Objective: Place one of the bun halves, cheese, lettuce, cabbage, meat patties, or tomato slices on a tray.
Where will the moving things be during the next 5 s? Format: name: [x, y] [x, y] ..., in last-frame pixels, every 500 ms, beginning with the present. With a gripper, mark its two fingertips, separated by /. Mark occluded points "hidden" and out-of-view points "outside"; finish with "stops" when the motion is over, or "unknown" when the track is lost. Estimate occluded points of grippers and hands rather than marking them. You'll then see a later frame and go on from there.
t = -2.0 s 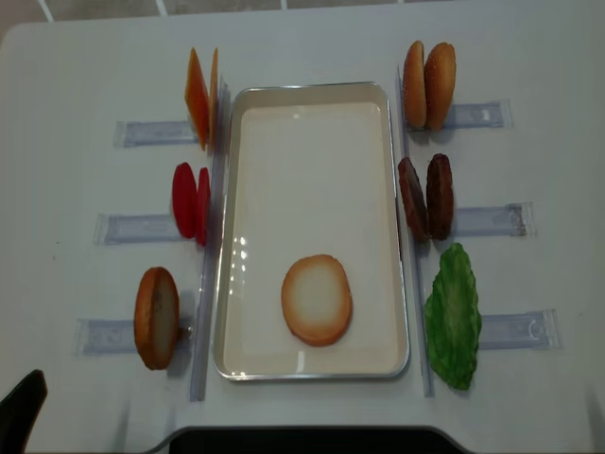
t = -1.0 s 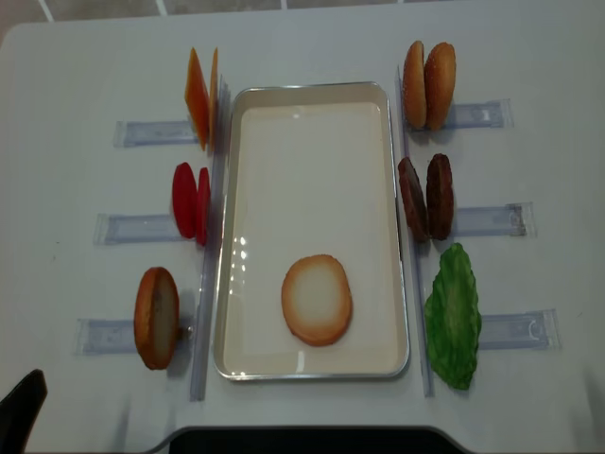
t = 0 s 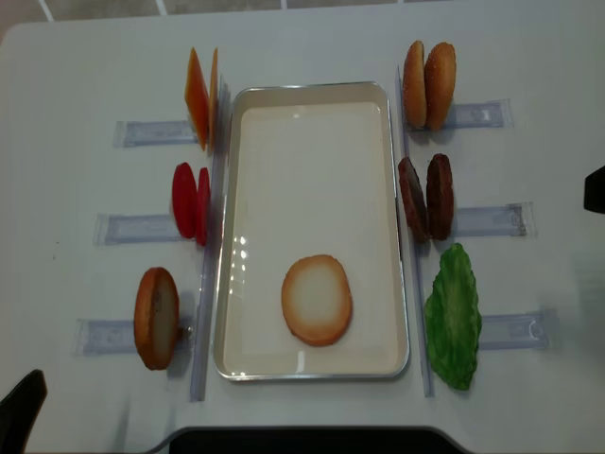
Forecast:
green lettuce leaf: [455, 308] [455, 308] [455, 308] [455, 308] [455, 308] [455, 308] [454, 308] [451, 306] [444, 296] [393, 267] [325, 255]
right gripper: outside [521, 290]/[584, 302] [498, 281]/[558, 291] [465, 278]/[520, 286] [448, 294]/[500, 299] [450, 294]/[493, 298] [453, 297]/[479, 298] [455, 295]/[467, 295] [451, 278]/[462, 278] [405, 248]/[415, 247] [337, 236]/[348, 236]

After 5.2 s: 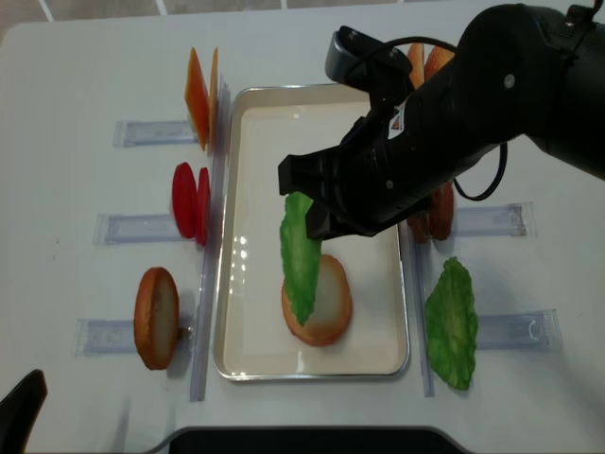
green lettuce leaf: [301, 256] [286, 278] [291, 287] [298, 289] [303, 291] [305, 292] [311, 293] [316, 294] stops
right gripper: [312, 237]/[322, 237] [296, 260]/[306, 260] [302, 269]/[312, 268] [314, 268]/[324, 266] [319, 268]/[332, 265] [319, 264]/[341, 261] [323, 246]/[360, 241] [326, 229]/[378, 221] [404, 176]/[445, 168] [500, 114]/[525, 108] [596, 53]/[603, 47]

